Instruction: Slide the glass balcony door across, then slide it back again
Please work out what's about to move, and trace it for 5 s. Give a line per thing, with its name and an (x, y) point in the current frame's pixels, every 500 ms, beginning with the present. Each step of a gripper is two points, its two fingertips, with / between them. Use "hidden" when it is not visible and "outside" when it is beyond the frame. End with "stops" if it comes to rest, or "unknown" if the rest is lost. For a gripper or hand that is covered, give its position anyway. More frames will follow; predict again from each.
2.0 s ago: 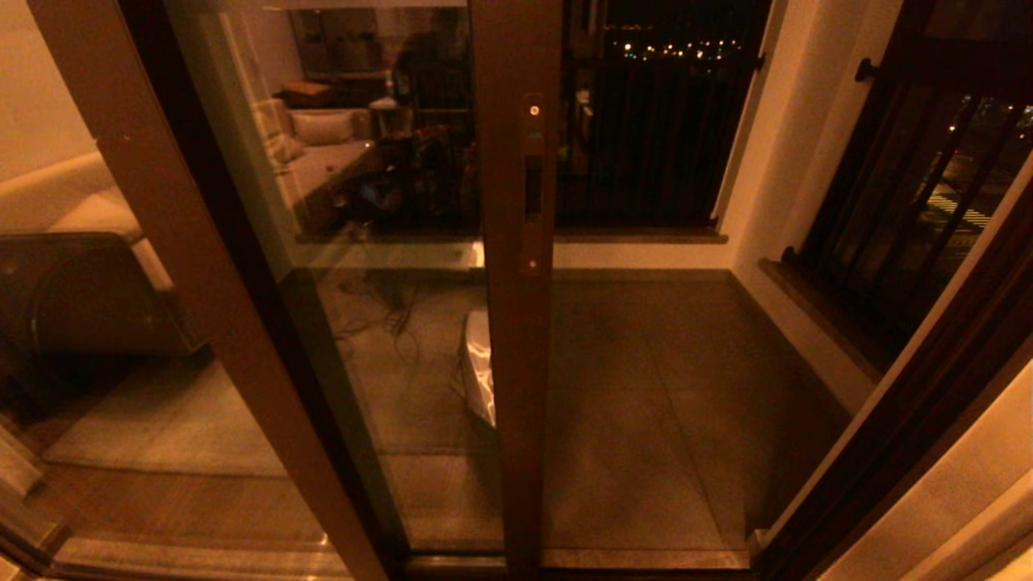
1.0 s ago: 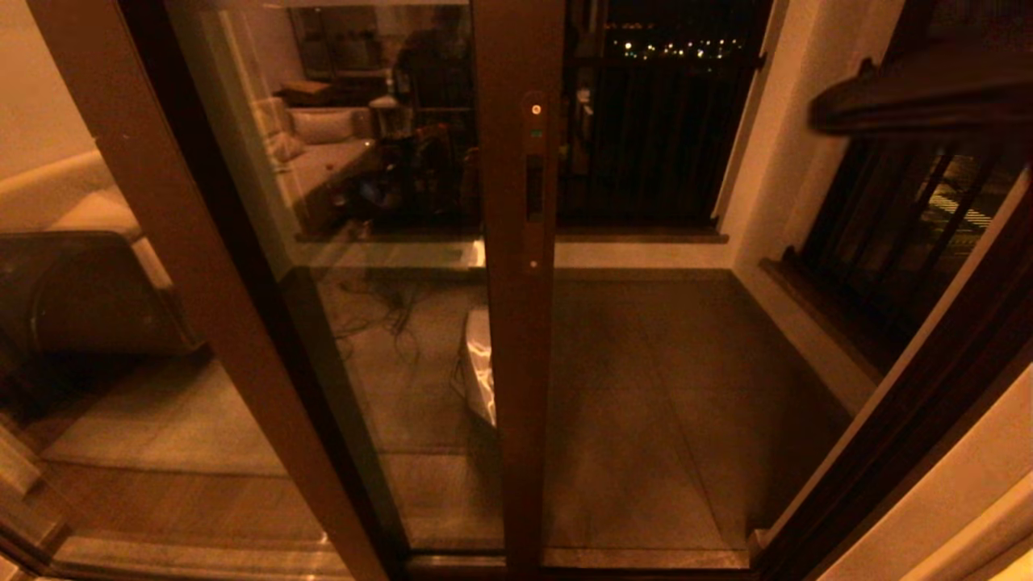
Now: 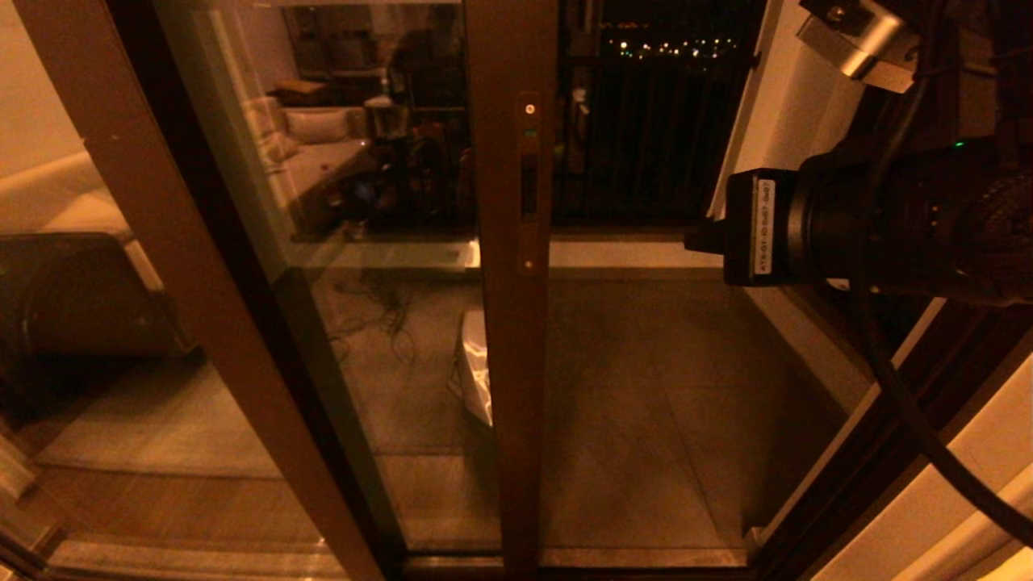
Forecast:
black robot gripper: (684, 234)/(684, 245) (604, 178)/(604, 189) (575, 179)/(575, 190) (549, 184)/(549, 196) (527, 188)/(527, 200) (534, 184)/(534, 196) (533, 190)/(533, 202) (530, 190)/(530, 202) (534, 190)/(534, 202) stops

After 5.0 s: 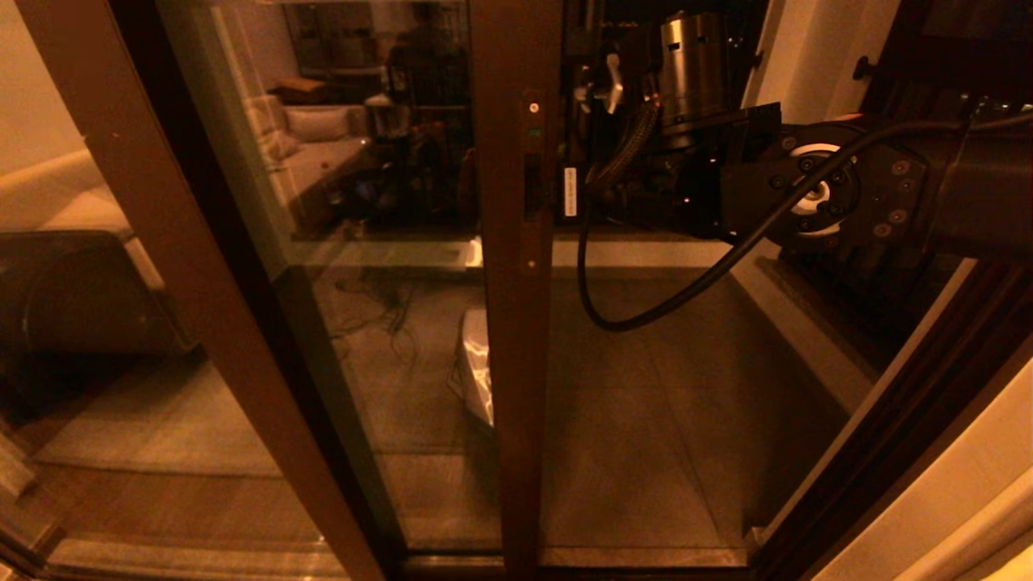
sliding glass door: (294, 278) (295, 278) (299, 278) (307, 278) (321, 278) (327, 276) (336, 276) (346, 277) (355, 278) stops
black robot gripper: (539, 187)/(539, 199) (540, 187)/(540, 199) (546, 187)/(546, 199) (561, 187)/(561, 199) (584, 187)/(584, 199) (595, 187)/(595, 199) (611, 185)/(611, 196) (627, 183)/(627, 194) (644, 181)/(644, 192) (650, 181)/(650, 192) (657, 181)/(657, 192)

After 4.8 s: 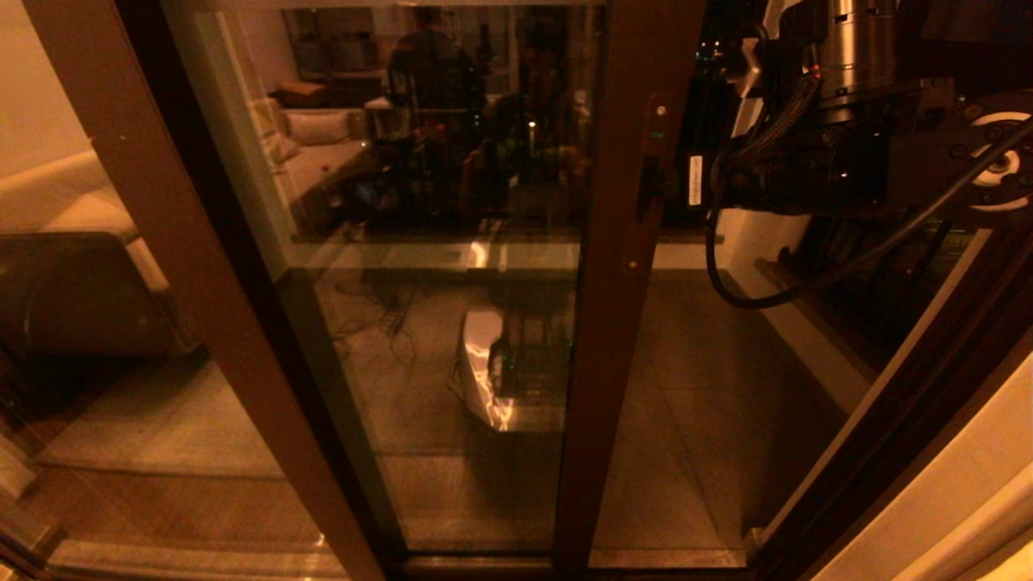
sliding glass door: (362, 278) (366, 278) (372, 278) (379, 278) (387, 278) (396, 278) (400, 278) (403, 278) (405, 278) (410, 278) (416, 278)
black robot gripper: (654, 181)/(654, 192) (661, 181)/(661, 192) (672, 181)/(672, 192) (682, 181)/(681, 192) (695, 180)/(694, 191) (711, 180)/(710, 192) (720, 181)/(719, 192) (725, 180)/(723, 191) (729, 179)/(727, 190) (735, 179)/(733, 190) (745, 179)/(743, 190)

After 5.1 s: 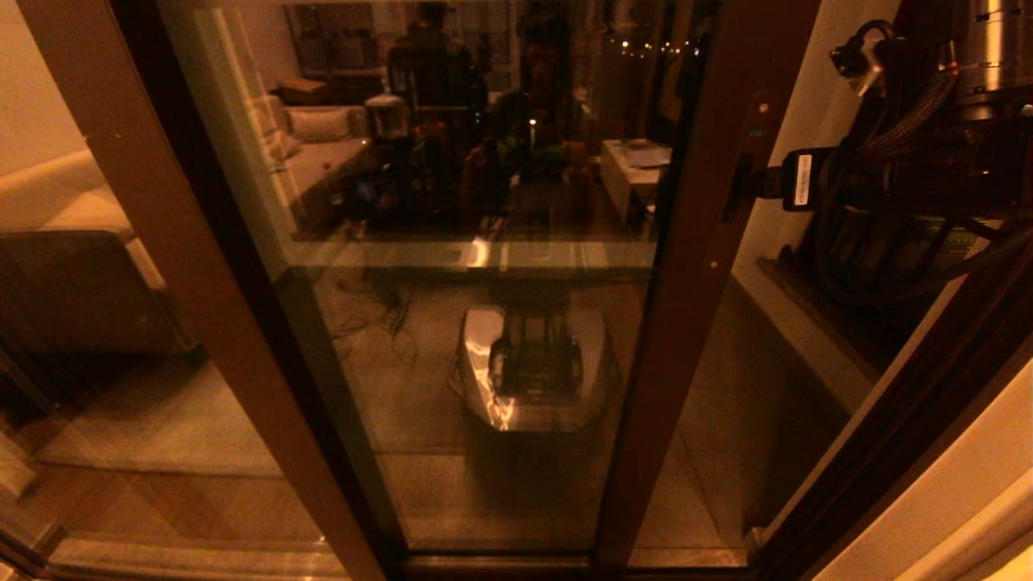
sliding glass door: (418, 278) (418, 278) (418, 278) (418, 278) (418, 278) (418, 278) (418, 278) (419, 278) (430, 278) (442, 279) (454, 279)
black robot gripper: (747, 179)/(746, 190) (771, 181)/(771, 190) (776, 182)/(776, 192) (778, 172)/(778, 183) (758, 180)/(757, 191) (739, 189)/(738, 200) (737, 192)/(735, 204) (742, 194)/(740, 205) (761, 192)/(760, 203) (781, 190)/(779, 202) (801, 188)/(799, 199)

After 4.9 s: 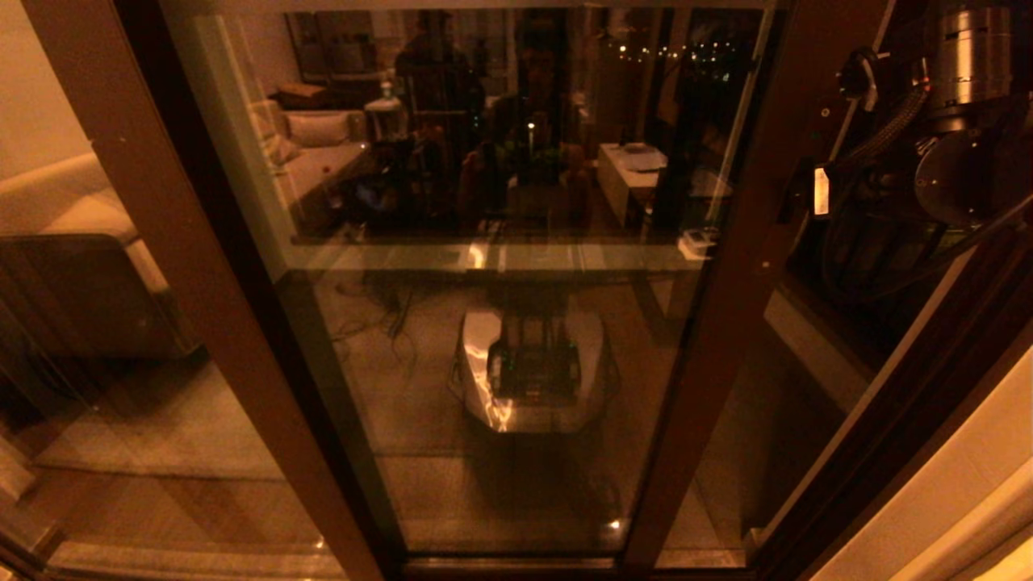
sliding glass door: (452, 279) (460, 278) (460, 278) (460, 278) (460, 278) (460, 278) (460, 278) (461, 278) (469, 279) (484, 279) (494, 279)
black robot gripper: (797, 189)/(796, 200) (815, 187)/(813, 198) (814, 194)/(812, 205) (807, 197)/(805, 208) (800, 202)/(799, 213) (799, 203)/(797, 215) (801, 203)/(799, 215) (803, 203)/(801, 215) (815, 202)/(813, 213) (840, 202)/(839, 213) (856, 203)/(855, 214)

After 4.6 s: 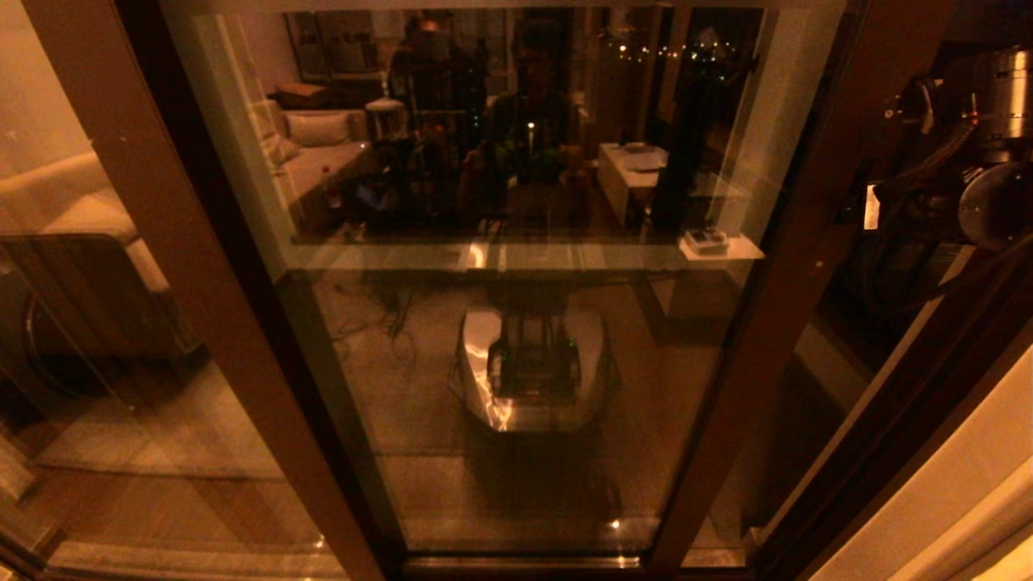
sliding glass door: (487, 279) (496, 279) (505, 279) (517, 278) (526, 278) (533, 278) (539, 278) (545, 278) (549, 278) (556, 278) (573, 278)
black robot gripper: (846, 202)/(844, 213) (859, 203)/(858, 214) (873, 204)/(871, 216) (889, 205)/(888, 216) (903, 205)/(901, 216) (913, 205)/(911, 216) (922, 205)/(921, 216) (931, 205)/(929, 216) (936, 205)/(935, 216) (946, 205)/(944, 216) (970, 205)/(968, 216)

